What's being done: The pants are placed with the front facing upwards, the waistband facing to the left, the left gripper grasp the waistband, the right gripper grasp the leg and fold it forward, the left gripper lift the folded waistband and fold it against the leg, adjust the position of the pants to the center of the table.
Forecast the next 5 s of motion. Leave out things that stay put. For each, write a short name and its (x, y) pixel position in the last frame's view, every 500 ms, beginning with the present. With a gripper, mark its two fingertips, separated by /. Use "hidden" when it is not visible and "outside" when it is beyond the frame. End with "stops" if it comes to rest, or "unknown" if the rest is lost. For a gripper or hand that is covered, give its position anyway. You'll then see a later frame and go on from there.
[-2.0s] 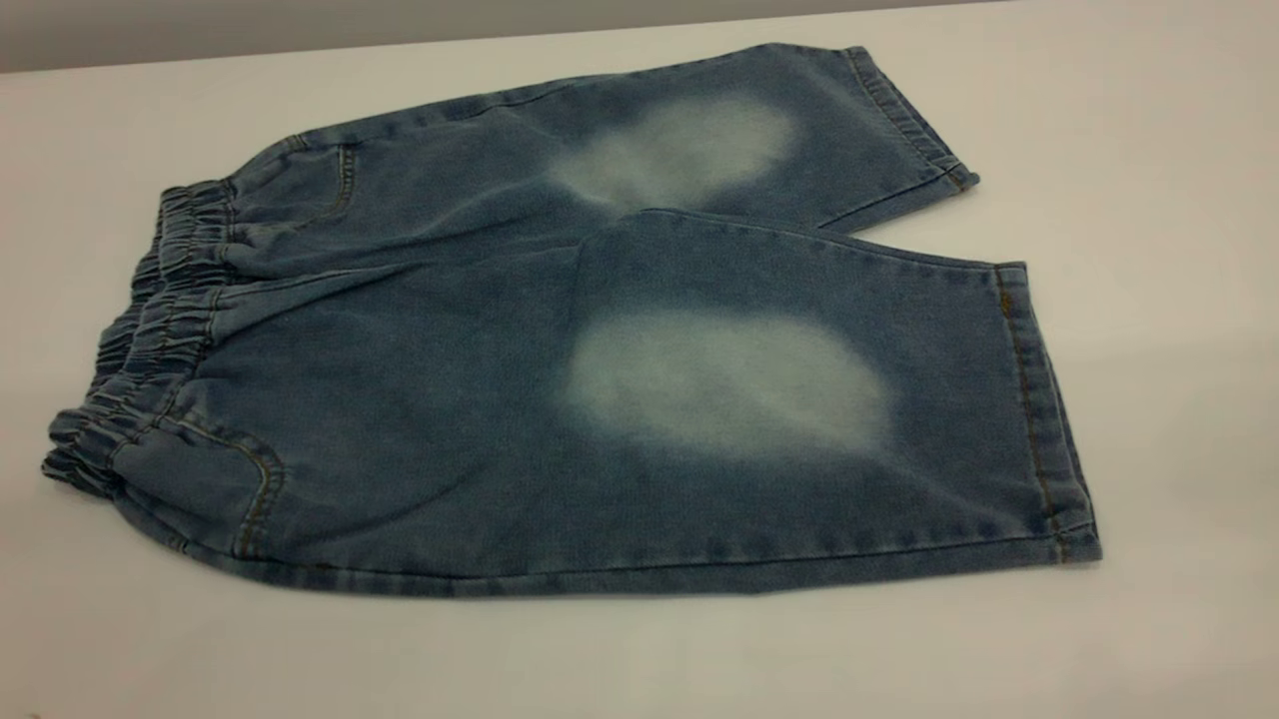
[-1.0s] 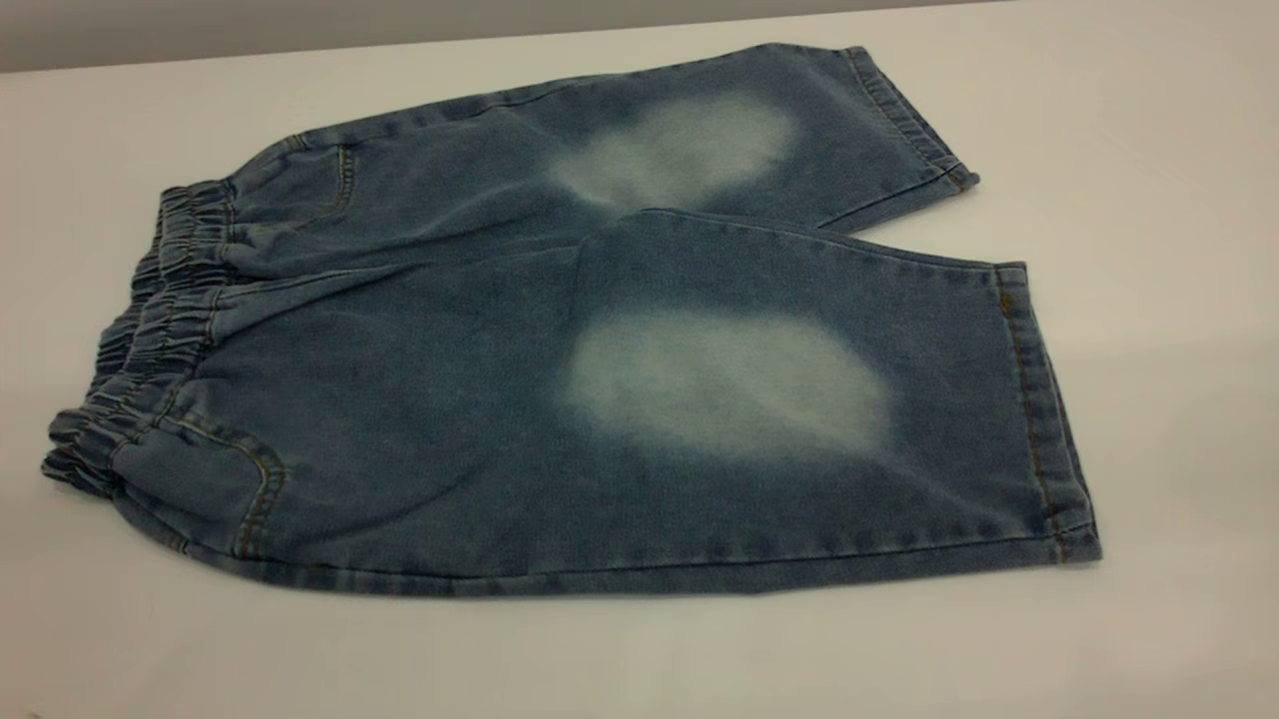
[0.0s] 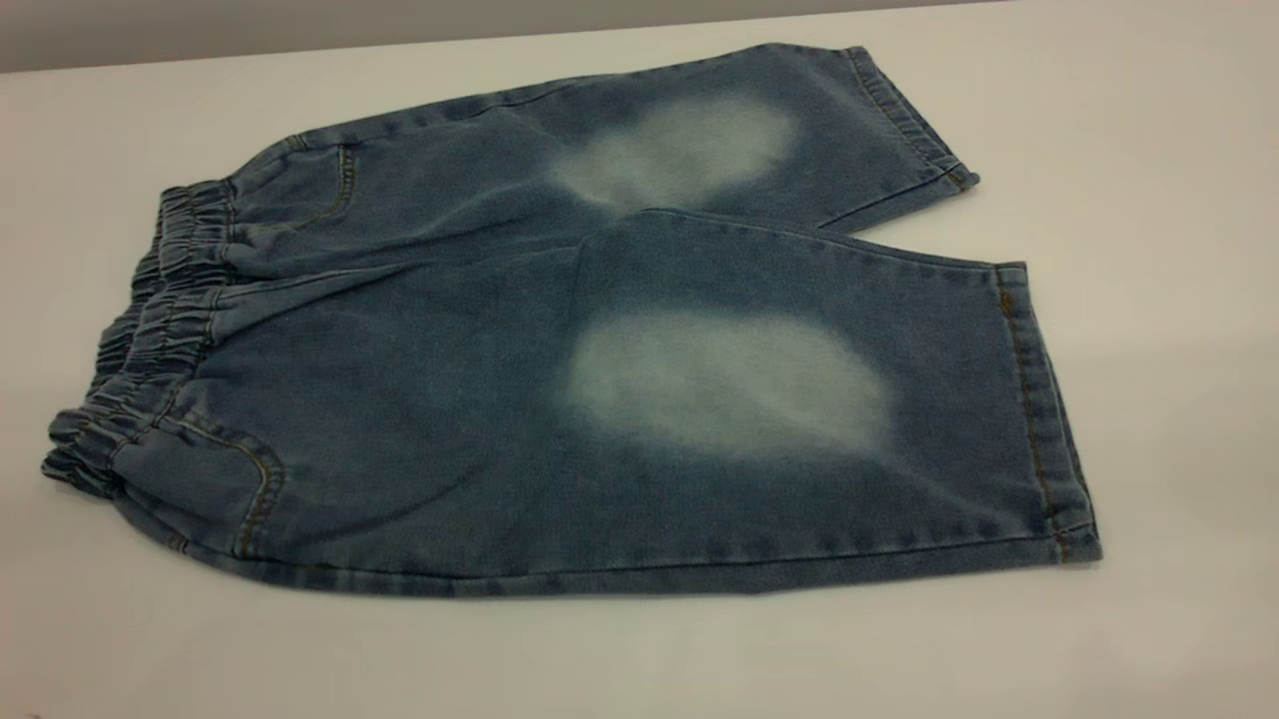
robot's left gripper: outside outside outside outside (2, 461)/(68, 413) (25, 477)/(98, 432) (64, 552)/(150, 484) (70, 528)/(146, 462) (84, 491)/(101, 477) (125, 501)/(141, 486) (135, 495)/(150, 479)
robot's right gripper: outside outside outside outside (1251, 109)/outside (1247, 106)/outside (1247, 109)/outside (1229, 153)/outside (1200, 243)/(1267, 261) (1121, 523)/(1185, 541) (1069, 576)/(1129, 596)

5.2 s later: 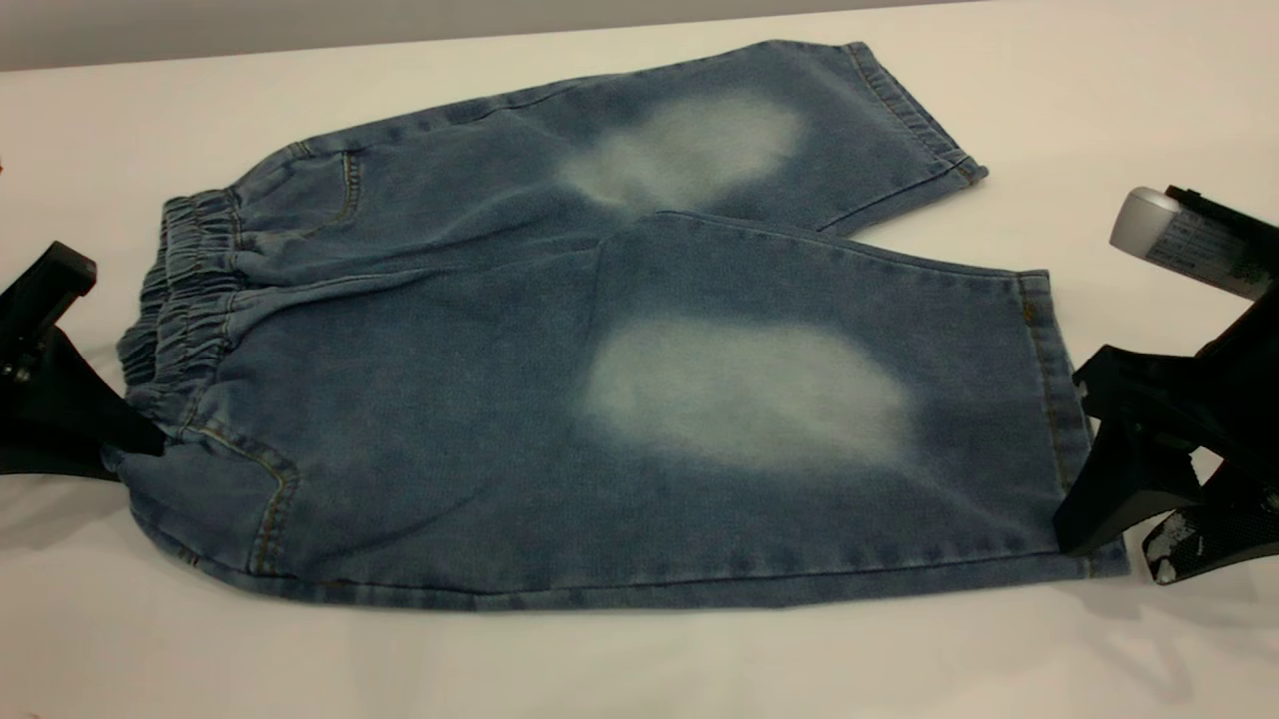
robot's left gripper: (137, 494)/(152, 478) (138, 493)/(153, 477) (151, 478)/(165, 462) (155, 473)/(170, 457) (156, 473)/(170, 457) (158, 473)/(172, 457) (158, 473)/(172, 457) (159, 470)/(173, 454) (168, 461)/(181, 445) stops
robot's right gripper: (1080, 572)/(1140, 590) (1057, 577)/(1115, 596) (983, 526)/(1034, 547) (1011, 503)/(1065, 524) (988, 533)/(1040, 558) (1005, 559)/(1054, 582) (1041, 622)/(1092, 641) (1103, 646)/(1160, 658) (992, 562)/(1081, 602) (1031, 583)/(1134, 627) (1010, 548)/(1106, 589)

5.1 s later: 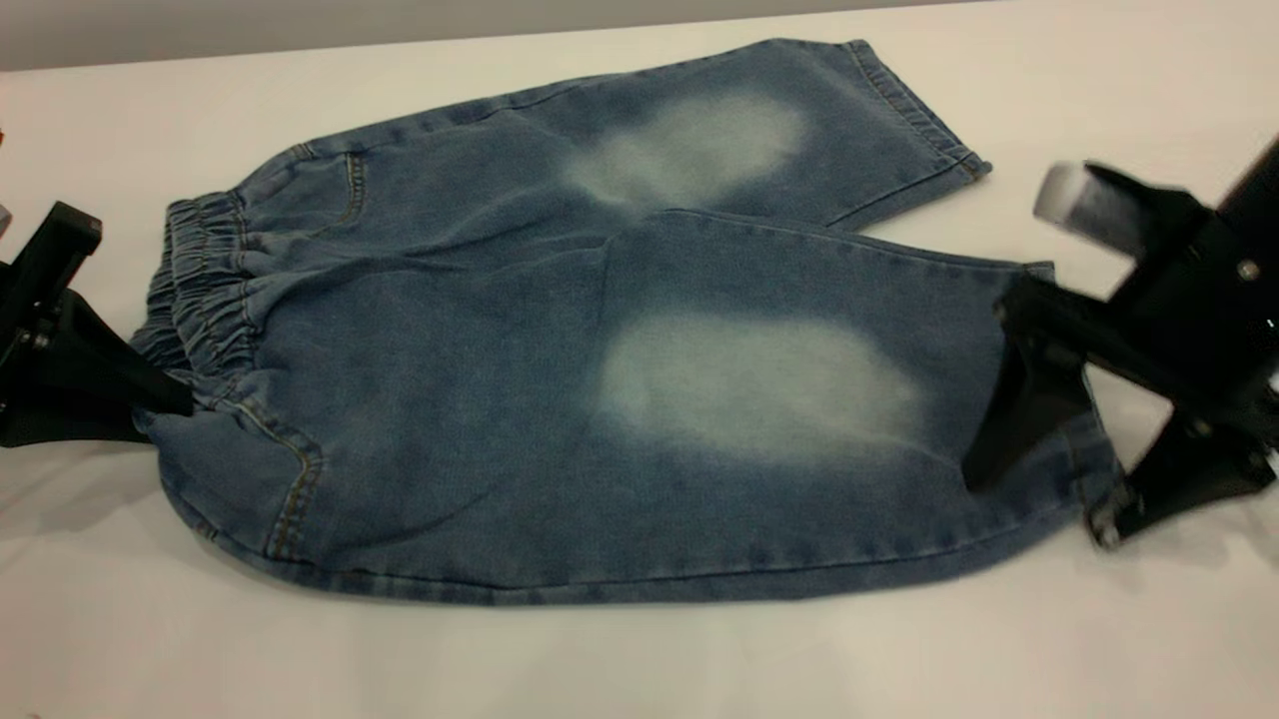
blue denim pants: (616, 336) (621, 337) (618, 326) (609, 345) (587, 288) (536, 248) (484, 207) (448, 182) (423, 173) (430, 198) (456, 230)
robot's left gripper: (173, 456)/(186, 439) (175, 456)/(188, 439) (100, 442)/(116, 426) outside outside outside outside outside outside outside outside
robot's right gripper: (998, 509)/(1090, 548) (1037, 525)/(1054, 531) (1131, 441)/(1134, 441) outside (1208, 223)/(1210, 224) (1038, 37)/(1041, 38) (908, 20)/(910, 22) (840, 2)/(842, 3) outside outside outside

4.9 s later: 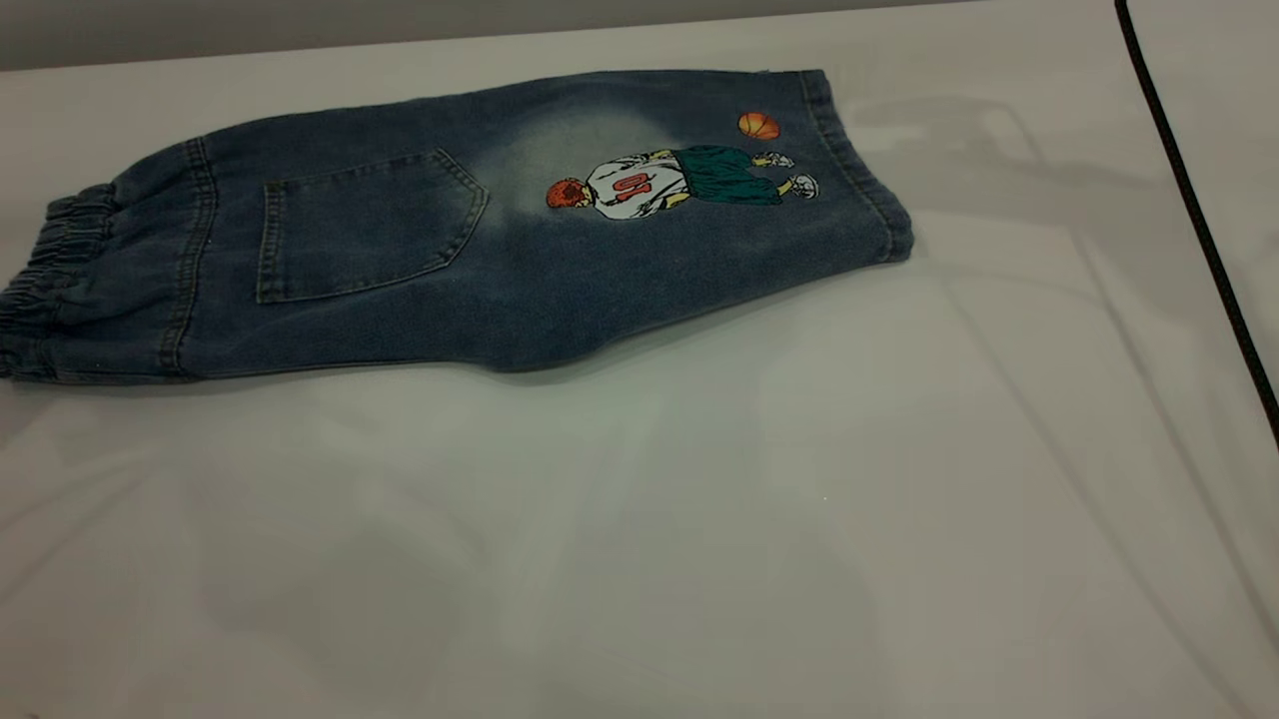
blue denim pants: (456, 230) (456, 230) (456, 230) (456, 230) (456, 230) (477, 223) (463, 230) (436, 239) (407, 254) (376, 272) (369, 280)
robot's left gripper: outside outside outside outside (14, 411)/(53, 336) (42, 400)/(72, 346) (61, 361)/(71, 347) outside outside outside outside
robot's right gripper: outside (768, 7)/(807, 35) (693, 11)/(735, 38) (693, 13)/(736, 40) (695, 29)/(737, 54) (673, 30)/(716, 57) (582, 115)/(627, 142) (384, 188)/(438, 206) (333, 303)/(389, 311) (245, 416)/(308, 416) (427, 318)/(477, 318)

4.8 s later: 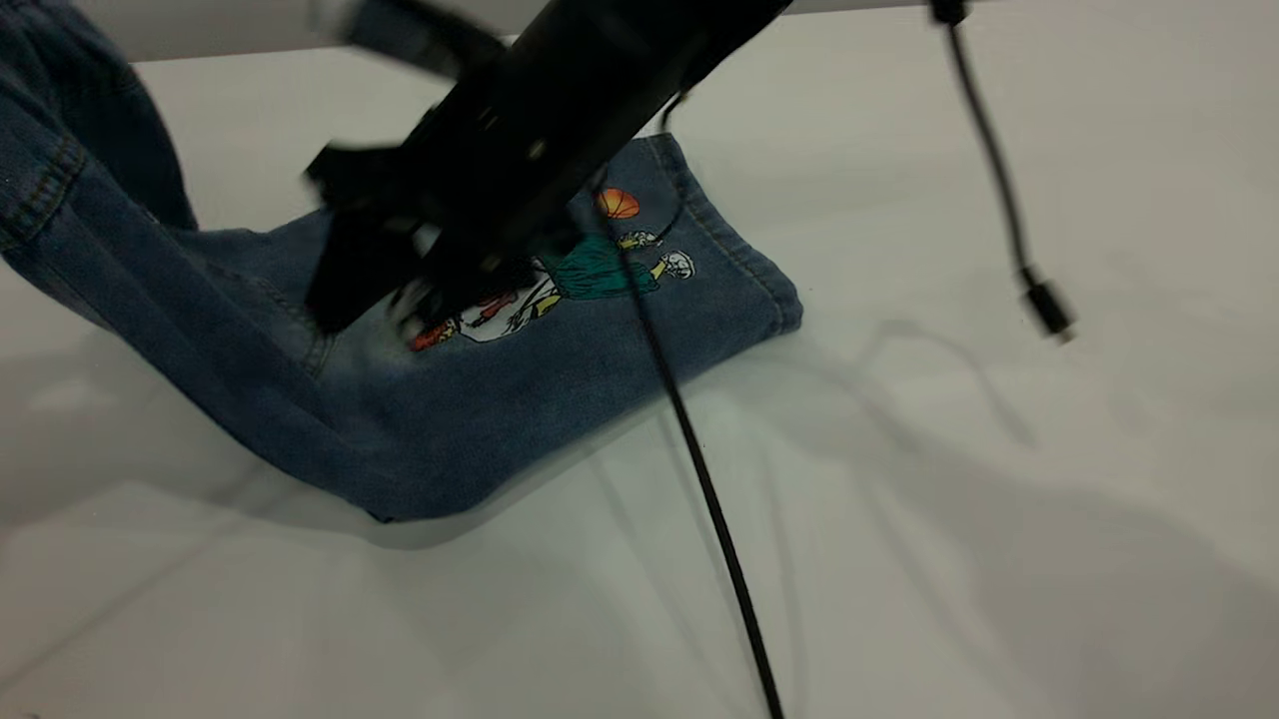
blue denim pants: (366, 278) (382, 287) (416, 301) (442, 307) (470, 315) (498, 324) (508, 320) (514, 314) stops
robot's left gripper: outside outside outside outside (498, 89)/(513, 82) (591, 157)/(604, 152) (618, 128)/(662, 110) (499, 41)/(576, 17) outside outside outside
robot's right gripper: (321, 325)/(378, 328) (433, 392)/(483, 390) (450, 302)/(499, 303) outside outside outside outside outside outside (478, 211)/(526, 181) (550, 290)/(584, 249)

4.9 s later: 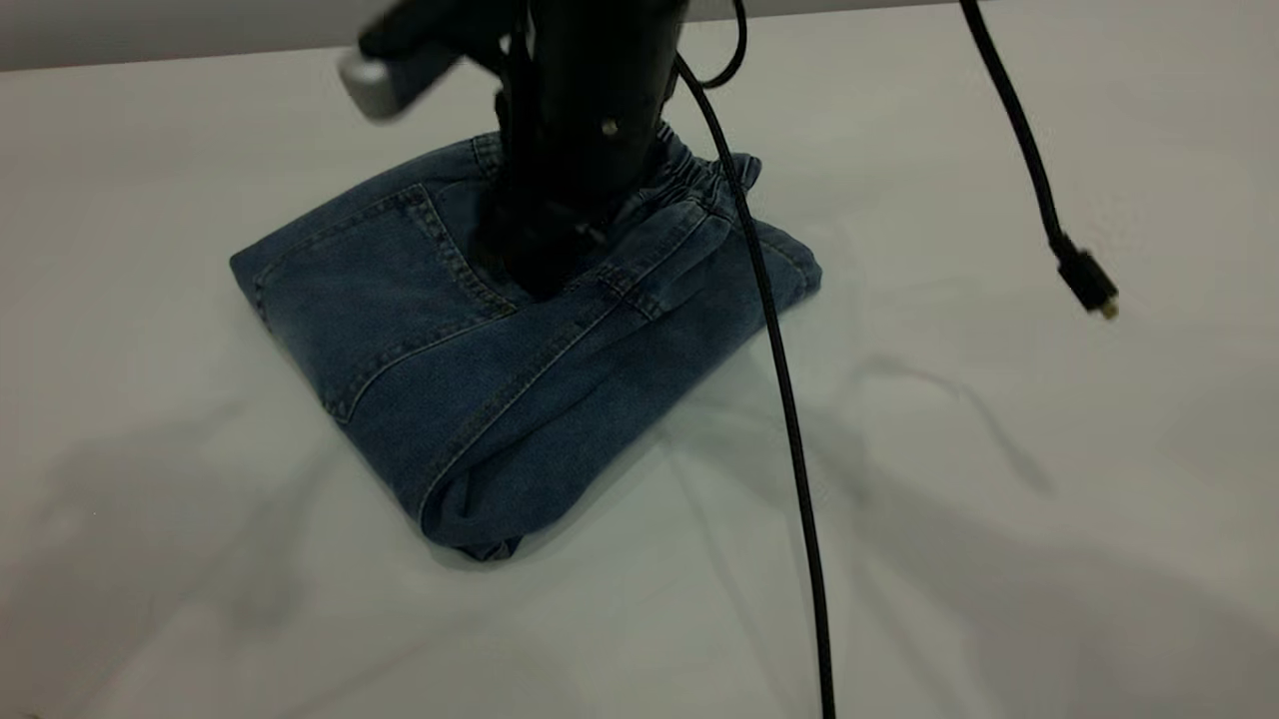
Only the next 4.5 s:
blue denim pants: (514, 314) (537, 335) (552, 351) (554, 361) (571, 366) (669, 341) (727, 325) stops
robot's right gripper: (540, 281)/(575, 240) (588, 350)/(624, 311) (618, 379)/(668, 350) (566, 413)/(628, 403) (575, 382)/(637, 386) (769, 333)/(830, 328) (656, 286)/(719, 296) (685, 98)/(758, 91) outside outside

